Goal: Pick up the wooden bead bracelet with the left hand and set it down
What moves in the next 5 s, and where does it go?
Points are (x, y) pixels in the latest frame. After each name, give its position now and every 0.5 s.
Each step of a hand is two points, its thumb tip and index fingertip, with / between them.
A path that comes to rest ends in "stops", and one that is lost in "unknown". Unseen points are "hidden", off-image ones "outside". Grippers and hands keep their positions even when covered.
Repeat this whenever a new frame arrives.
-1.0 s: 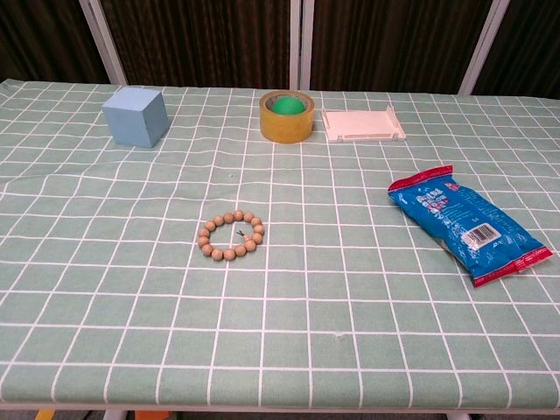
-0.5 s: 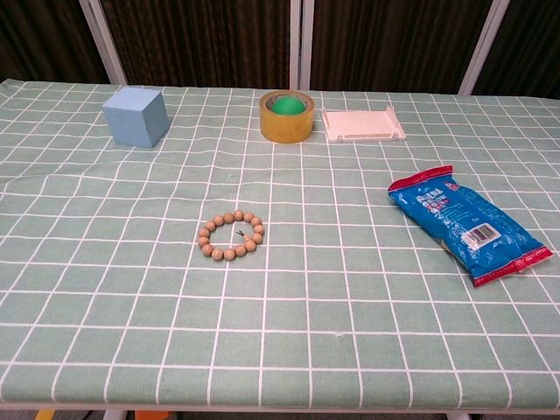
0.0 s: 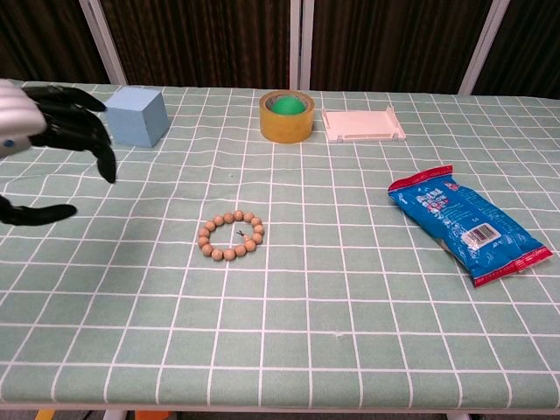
wooden bead bracelet: (231, 235) (231, 235) (231, 235) (230, 235) (223, 233) (213, 216) (193, 150) (172, 134) (151, 102) (143, 115) (141, 128)
left five-fingered robot hand: (75, 210)/(112, 181) (167, 250)/(205, 227) (196, 253)/(230, 234) (197, 259)/(219, 242) (203, 256)/(211, 244) (198, 232)/(206, 222) (180, 138)/(196, 146) (161, 106)/(153, 128) (142, 68)/(131, 94) (124, 74)/(129, 100) (115, 81)/(136, 106)

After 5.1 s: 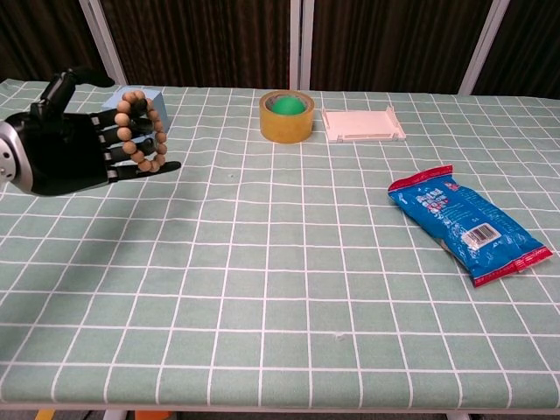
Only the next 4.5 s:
wooden bead bracelet: (141, 130) (137, 117) (136, 112) (140, 117) (145, 122) (150, 123) (156, 118) (157, 114) (154, 119) (202, 201)
left five-fingered robot hand: (114, 83)/(138, 107) (95, 59)/(132, 94) (109, 60)/(128, 92) (126, 72)/(127, 100) (132, 84)/(132, 107) (131, 90)/(143, 107) (139, 100)/(158, 101) (147, 94)/(178, 98) (146, 100)/(183, 114) (149, 184)/(192, 125)

